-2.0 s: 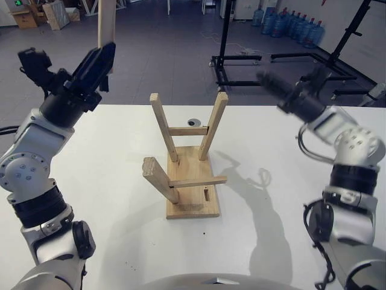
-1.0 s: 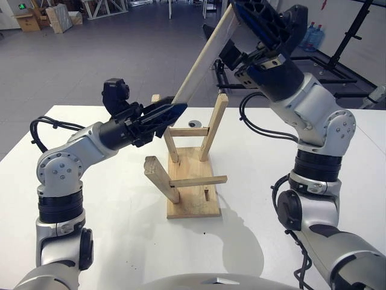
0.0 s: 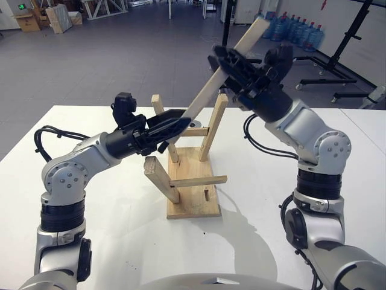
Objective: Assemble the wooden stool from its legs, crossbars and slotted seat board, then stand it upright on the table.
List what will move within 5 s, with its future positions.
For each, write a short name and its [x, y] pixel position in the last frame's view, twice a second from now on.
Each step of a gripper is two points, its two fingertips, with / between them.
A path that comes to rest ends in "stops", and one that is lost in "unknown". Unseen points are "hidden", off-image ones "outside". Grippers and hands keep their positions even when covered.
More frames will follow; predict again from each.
wooden stool leg: [215, 83] [214, 100] [245, 122] [268, 146] [255, 166] [244, 166] [243, 160] [242, 160] [240, 162] [238, 164] [236, 166]
left gripper: [191, 120]/[186, 111] [167, 72]/[152, 65] [146, 80]/[129, 79] [131, 86]/[112, 92] [136, 90]/[117, 96] [140, 92]/[122, 97] [142, 92]/[123, 97] [144, 92]/[125, 98] [145, 93]/[127, 98] [147, 94]/[128, 98] [149, 94]/[130, 98]
right gripper: [213, 47]/[209, 56] [212, 71]/[210, 77] [241, 101]/[241, 100] [262, 131]/[263, 125] [249, 155]/[248, 146] [237, 157]/[237, 146] [236, 151]/[236, 140] [234, 153]/[233, 141] [231, 157]/[230, 144] [229, 161]/[226, 147] [225, 164]/[223, 150]

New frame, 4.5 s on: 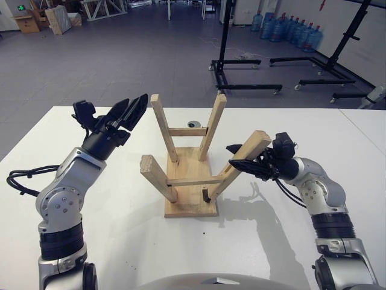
wooden stool leg: [238, 164] [236, 166] [234, 167] [233, 170] [234, 174] [234, 178] [227, 178] [219, 174] [207, 169] [194, 165] [185, 161]
wooden stool body with slotted seat: [187, 164] [186, 164] [186, 164] [186, 164] [187, 164] [187, 165] [184, 163] [181, 160] [177, 155] [173, 150] [170, 146]
left gripper: [147, 94]/[128, 98] [149, 94]/[130, 98] [150, 94]/[131, 98] [150, 94]/[131, 98] [148, 94]/[129, 98] [146, 95]/[127, 99] [145, 95]/[126, 100] [144, 96]/[126, 100] [152, 102]/[130, 95] [161, 109]/[137, 89] [161, 112]/[134, 84]
right gripper: [229, 161]/[226, 147] [225, 164]/[223, 150] [222, 167]/[220, 152] [221, 170]/[219, 155] [221, 175]/[221, 159] [219, 180]/[221, 163] [212, 182]/[214, 164] [203, 176]/[206, 159] [192, 169]/[196, 153] [180, 162]/[185, 147] [171, 157]/[177, 143]

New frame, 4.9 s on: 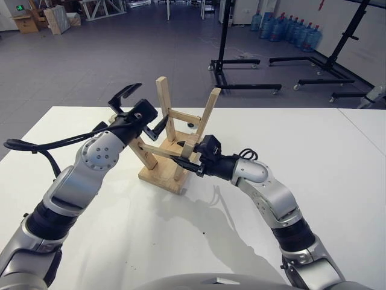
wooden stool leg: [184, 161] [188, 160] [193, 159] [198, 159] [207, 166] [202, 164] [201, 161] [202, 160] [195, 163] [188, 165] [180, 164]
wooden stool body with slotted seat: [170, 146] [172, 147] [173, 148] [175, 149] [179, 155] [177, 154] [177, 152] [180, 151] [181, 151] [182, 151] [184, 149]
left gripper: [168, 115]/[142, 84] [134, 103]/[103, 85] [100, 91]/[65, 85] [83, 88]/[46, 92] [136, 123]/[110, 121] [133, 130]/[108, 127] [135, 134]/[110, 129] [144, 134]/[119, 128] [155, 129]/[131, 123] [167, 124]/[144, 117] [175, 118]/[154, 110]
right gripper: [170, 156]/[177, 143] [174, 158]/[180, 144] [177, 159]/[183, 145] [182, 161]/[187, 147] [191, 170]/[195, 153] [186, 167]/[190, 152] [183, 168]/[190, 153] [184, 177]/[194, 158] [183, 182]/[194, 161] [182, 188]/[194, 164] [204, 172]/[217, 149]

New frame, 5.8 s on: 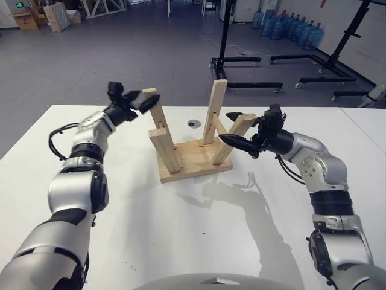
wooden stool leg: [165, 150] [148, 145] [149, 145] [149, 146] [150, 152] [147, 145] [160, 162] stops
wooden stool body with slotted seat: [194, 142] [185, 141] [185, 142] [186, 142] [186, 146] [186, 172] [195, 187] stops
left gripper: [160, 95]/[141, 91] [102, 69]/[84, 54] [140, 117]/[128, 100] [162, 143]/[153, 125] [160, 146]/[156, 137] [155, 112]/[148, 115] [169, 130]/[162, 134] [156, 103]/[153, 121] [116, 184]/[100, 173] [142, 224]/[132, 194] [163, 225]/[153, 197]
right gripper: [219, 135]/[226, 114] [213, 157]/[221, 134] [212, 153]/[223, 131] [209, 151]/[223, 133] [212, 146]/[220, 138] [220, 126]/[226, 129] [216, 137]/[221, 140] [225, 112]/[228, 127] [274, 158]/[285, 150] [262, 225]/[260, 196] [231, 222]/[236, 195]

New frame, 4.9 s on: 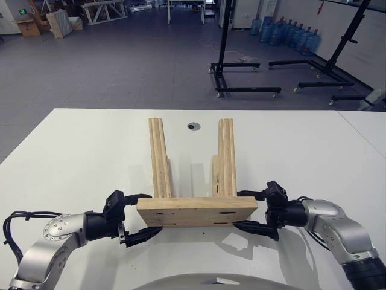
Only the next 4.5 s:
wooden stool leg: [159, 160] [161, 156] hidden hidden hidden [164, 121] [164, 122] stops
wooden stool body with slotted seat: [195, 185] [195, 182] [195, 146] [192, 128] [188, 121] [188, 121] [195, 122] stops
left gripper: [163, 227]/[152, 196] [164, 216]/[158, 201] [161, 157]/[155, 156] [154, 120]/[150, 126] [143, 98]/[143, 107] [142, 94]/[144, 104] [128, 81]/[130, 96] [133, 105]/[120, 116] [140, 139]/[105, 145] [142, 143]/[103, 148]
right gripper: [232, 223]/[236, 193] [229, 217]/[234, 201] [231, 151]/[236, 150] [229, 115]/[233, 121] [224, 99]/[228, 107] [225, 91]/[227, 107] [236, 82]/[234, 104] [247, 103]/[241, 114] [253, 124]/[282, 130] [250, 132]/[289, 138]

